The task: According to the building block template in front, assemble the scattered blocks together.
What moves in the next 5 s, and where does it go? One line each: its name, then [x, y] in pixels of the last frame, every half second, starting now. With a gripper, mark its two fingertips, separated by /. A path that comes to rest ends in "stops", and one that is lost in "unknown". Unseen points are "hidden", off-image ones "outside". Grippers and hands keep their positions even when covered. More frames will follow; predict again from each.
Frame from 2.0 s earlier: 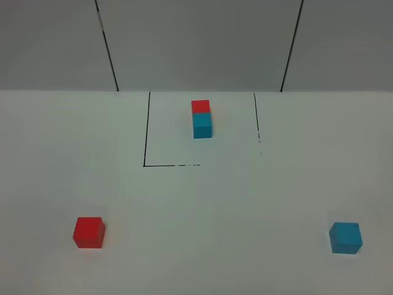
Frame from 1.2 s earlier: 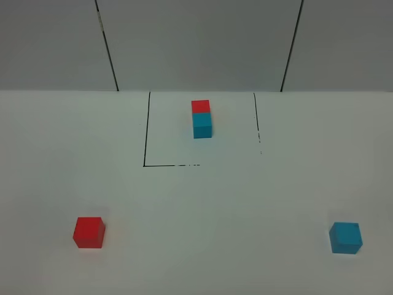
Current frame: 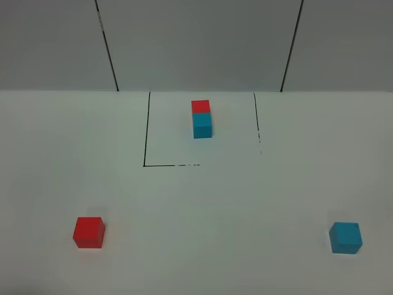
red cube: [89, 232] [89, 232] [89, 232] [89, 232] [89, 232] [89, 232] [90, 232] [87, 220] [98, 198] [135, 190] [170, 192]
left gripper: outside outside [12, 230]/[51, 235] [38, 225]/[91, 229] [55, 229]/[106, 230] [63, 235]/[112, 236] [70, 240]/[109, 241] [73, 225]/[100, 231] [90, 196]/[105, 214] [135, 186]/[131, 213] [169, 186]/[160, 217]

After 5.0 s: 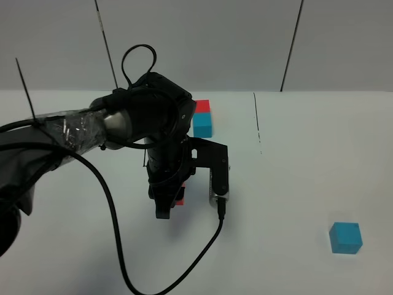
red cube: [173, 192] [190, 200] [203, 207] stops
left gripper: [171, 186]/[163, 217] [189, 194]/[183, 224] [202, 200]/[198, 229] [202, 201]/[198, 230] [202, 198]/[197, 230] [202, 191]/[197, 230] [192, 163]/[191, 201] [64, 143]/[84, 154] outside outside outside

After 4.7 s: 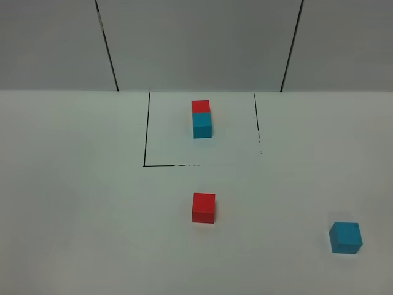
right gripper: outside outside outside outside outside outside outside outside [371, 258]/[392, 261] [342, 243]/[389, 246] [322, 237]/[381, 239]

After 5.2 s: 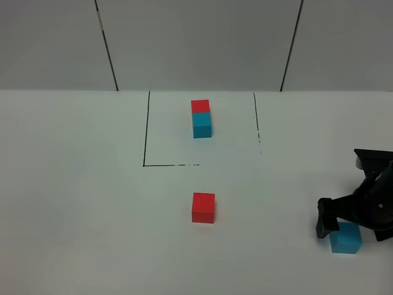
blue cube: [346, 238] [346, 238] [348, 232] [314, 201] [264, 191] [247, 200] [238, 208] [236, 209] [234, 211] stops
right gripper: [320, 237]/[378, 240] [319, 244]/[375, 247] [334, 242]/[367, 239] [312, 219]/[319, 198] [266, 213]/[265, 186] [250, 222]/[247, 193] [241, 230]/[239, 201] [239, 233]/[237, 203] [237, 236]/[234, 205] [235, 237]/[233, 206] [234, 237]/[231, 206]

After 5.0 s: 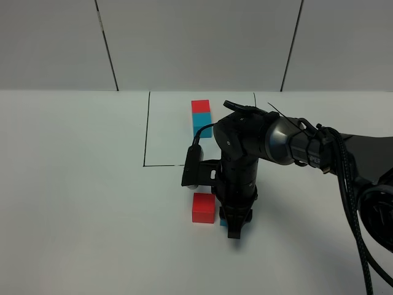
blue cube: [231, 211] [229, 211] [228, 210] [226, 209] [225, 209] [225, 209] stops
right gripper: [234, 237]/[232, 206] [233, 237]/[231, 205] [231, 236]/[230, 205] [230, 236]/[229, 205] [231, 236]/[228, 204] [231, 236]/[228, 204] [229, 237]/[226, 202] [218, 210]/[227, 174] [356, 153]/[365, 135] outside [367, 221]/[381, 196]

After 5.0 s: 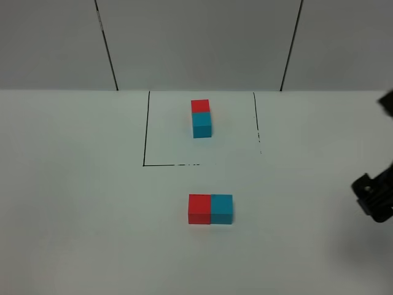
blue cube: [222, 210] [222, 210] [222, 210] [222, 210] [222, 210] [222, 210] [219, 213] [204, 207] [211, 205] [210, 211] [208, 213]
right gripper: [378, 219]/[392, 197] [239, 234]/[240, 188] [213, 237]/[212, 192] [211, 237]/[212, 192] [208, 240]/[210, 196] [208, 237]/[209, 197] [201, 232]/[211, 204] [189, 205]/[214, 200] [197, 201]/[223, 201] [195, 209]/[222, 208] [186, 213]/[224, 211]

